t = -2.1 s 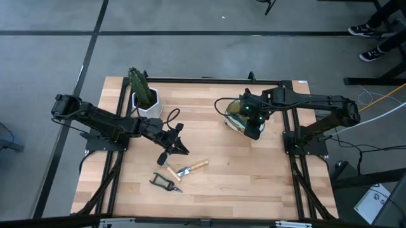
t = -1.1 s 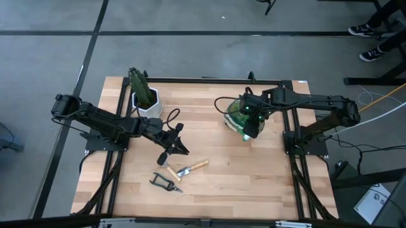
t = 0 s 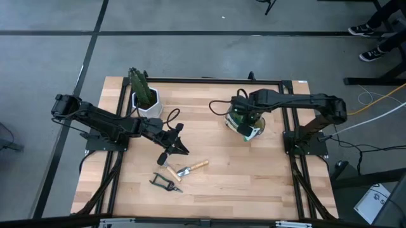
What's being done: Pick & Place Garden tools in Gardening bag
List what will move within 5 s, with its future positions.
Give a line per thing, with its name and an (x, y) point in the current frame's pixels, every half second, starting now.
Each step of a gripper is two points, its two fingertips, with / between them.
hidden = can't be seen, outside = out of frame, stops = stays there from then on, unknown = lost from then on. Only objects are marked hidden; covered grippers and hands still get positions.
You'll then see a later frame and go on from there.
robot's right gripper: (247, 122)/(248, 120) (251, 124)/(251, 122) (252, 136)/(253, 134) (255, 137)/(258, 127) (252, 141)/(251, 130) (250, 139)/(249, 129) (249, 132)/(249, 130) (249, 126)/(250, 124) (249, 122)/(251, 121) (249, 124)/(254, 121) (245, 129)/(254, 125)

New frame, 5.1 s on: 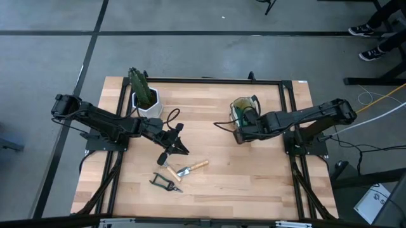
robot's right gripper: (244, 130)/(253, 126) (228, 139)/(235, 134) (216, 143)/(221, 137) (211, 149)/(216, 142) (211, 149)/(215, 142) (206, 152)/(210, 145) (197, 173)/(197, 164) (196, 177)/(195, 168) (196, 169)/(195, 161) (197, 171)/(196, 163) (204, 168)/(203, 163)

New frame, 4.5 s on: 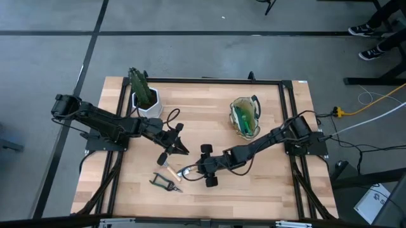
wooden-handled metal trowel: (192, 168) (200, 167) (208, 166) (216, 164) (216, 163) (216, 161) (216, 161) (215, 161) (214, 165) (214, 168) (209, 168)
robot's right gripper: (197, 170)/(196, 163) (204, 168)/(204, 163) (218, 165)/(218, 163) (228, 169)/(229, 165) (222, 169)/(224, 163) (214, 166)/(217, 158) (215, 166)/(217, 158) (215, 165)/(217, 159) (214, 168)/(215, 166) (214, 172)/(214, 170) (209, 170)/(209, 168)

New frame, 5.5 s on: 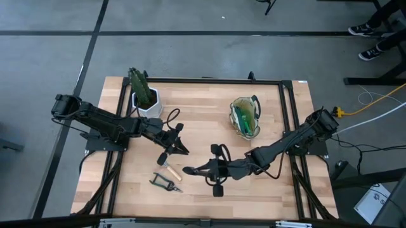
wooden-handled metal trowel: (199, 171) (197, 170) (199, 166) (206, 149) (215, 136) (228, 133) (233, 128) (234, 124) stops
robot's right gripper: (196, 173)/(196, 170) (193, 172)/(193, 169) (192, 167)/(193, 164) (201, 151)/(202, 148) (211, 135)/(212, 133) (224, 134)/(225, 132) (229, 127)/(231, 125) (230, 122)/(231, 120) (231, 124)/(232, 122) (231, 122)/(232, 120) (233, 120)/(234, 118)

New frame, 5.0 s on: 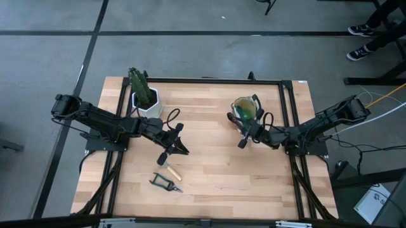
wooden-handled metal trowel: (237, 124) (238, 124) (240, 124) (240, 123) (241, 124) (243, 129) (244, 134) hidden hidden hidden hidden
robot's right gripper: (233, 120)/(234, 118) (235, 121)/(236, 119) (235, 122)/(237, 121) (236, 123)/(237, 121) (237, 125)/(238, 123) (238, 127)/(242, 122) (236, 127)/(242, 121) (226, 130)/(231, 122) (234, 137)/(238, 129) (236, 134)/(239, 126) (236, 134)/(237, 130)

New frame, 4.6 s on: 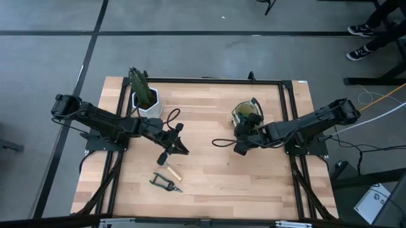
wooden-handled metal trowel: hidden hidden hidden (225, 146) (222, 149) (214, 149) (209, 148) (209, 145) (209, 145) (203, 138) (197, 131)
robot's left gripper: (189, 153)/(188, 155) (189, 153)/(188, 154) (189, 153)/(188, 154) (189, 153)/(188, 154) (189, 153)/(188, 154) (190, 150)/(190, 152) (193, 142)/(191, 151) (196, 141)/(195, 151) (198, 144)/(197, 148) (197, 143)/(197, 143) (191, 134)/(191, 134)
robot's right gripper: (235, 134)/(239, 127) (236, 133)/(237, 131) (231, 132)/(232, 129) (224, 147)/(224, 144) (223, 149)/(223, 146) (215, 147)/(215, 145) (211, 148)/(212, 145) (208, 146)/(209, 143) (207, 146)/(208, 143) (206, 147)/(208, 141) (204, 152)/(209, 143)

